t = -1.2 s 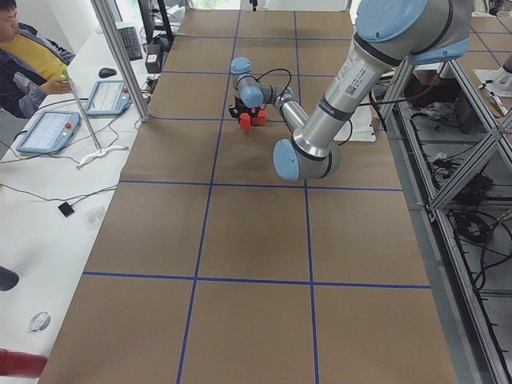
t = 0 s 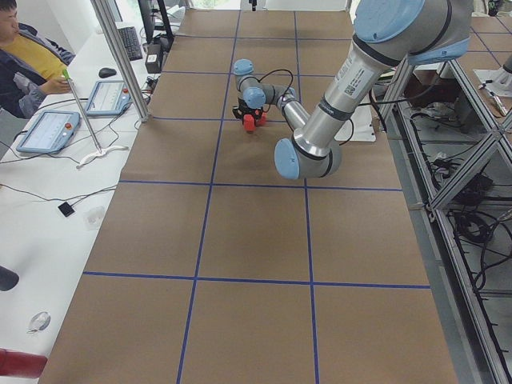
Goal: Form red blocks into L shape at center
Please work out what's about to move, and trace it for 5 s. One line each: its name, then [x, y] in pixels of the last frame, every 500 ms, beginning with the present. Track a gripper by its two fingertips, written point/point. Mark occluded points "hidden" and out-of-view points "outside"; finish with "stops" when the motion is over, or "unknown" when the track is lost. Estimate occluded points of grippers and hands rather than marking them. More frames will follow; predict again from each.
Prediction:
robot's left gripper: [244, 124]/[255, 124] [245, 124]/[255, 125] [247, 124]/[257, 124] [248, 125]/[258, 125] [248, 124]/[258, 124] [248, 124]/[258, 124] [246, 124]/[260, 124] [244, 120]/[261, 119] [232, 114]/[250, 113] [206, 145]/[225, 138] [198, 218]/[213, 201]

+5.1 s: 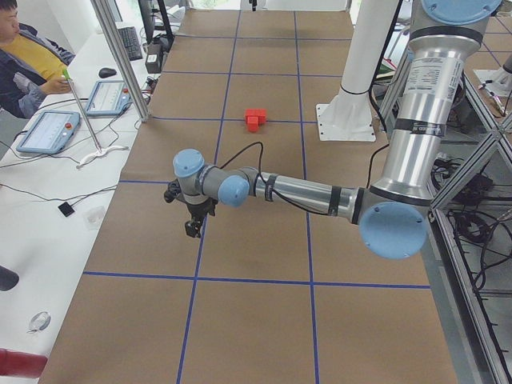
robot's left gripper: [199, 235]/[212, 215] [211, 275]/[218, 247] [211, 290]/[221, 261] [215, 297]/[225, 268] stops

